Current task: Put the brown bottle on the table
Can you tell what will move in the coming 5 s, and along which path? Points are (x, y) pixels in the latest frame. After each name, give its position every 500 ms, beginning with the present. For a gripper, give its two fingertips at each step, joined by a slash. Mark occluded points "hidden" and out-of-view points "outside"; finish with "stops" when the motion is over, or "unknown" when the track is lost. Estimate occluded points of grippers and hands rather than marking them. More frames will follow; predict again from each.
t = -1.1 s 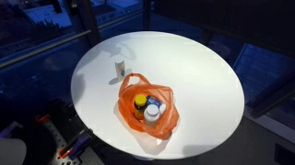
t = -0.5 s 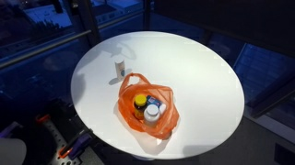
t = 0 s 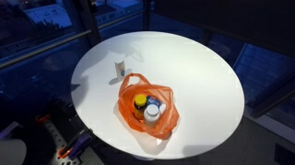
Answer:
gripper: (95, 13)/(82, 13) (120, 17)/(109, 13) (144, 32)/(134, 26) (153, 65)/(144, 56) (153, 68)/(144, 59) (151, 79)/(143, 68) (146, 97)/(141, 82) (145, 103)/(142, 87) (142, 112)/(141, 95) (141, 113)/(141, 97) (142, 109)/(142, 99)

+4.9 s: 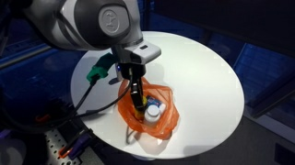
brown bottle with yellow cap: (140, 108) (145, 98) (145, 72) (136, 52) (122, 44) (113, 44) (109, 54) (105, 64) (106, 69) (107, 71) (107, 71)
gripper: (141, 111)/(141, 99) (146, 98)/(146, 90) (148, 68)/(147, 62) (136, 45)/(134, 40) (122, 34)/(119, 30) (110, 37)/(107, 34) (105, 50)/(102, 46) (104, 60)/(100, 56) (108, 65)/(104, 62) (110, 66)/(104, 60) (116, 55)/(110, 46)

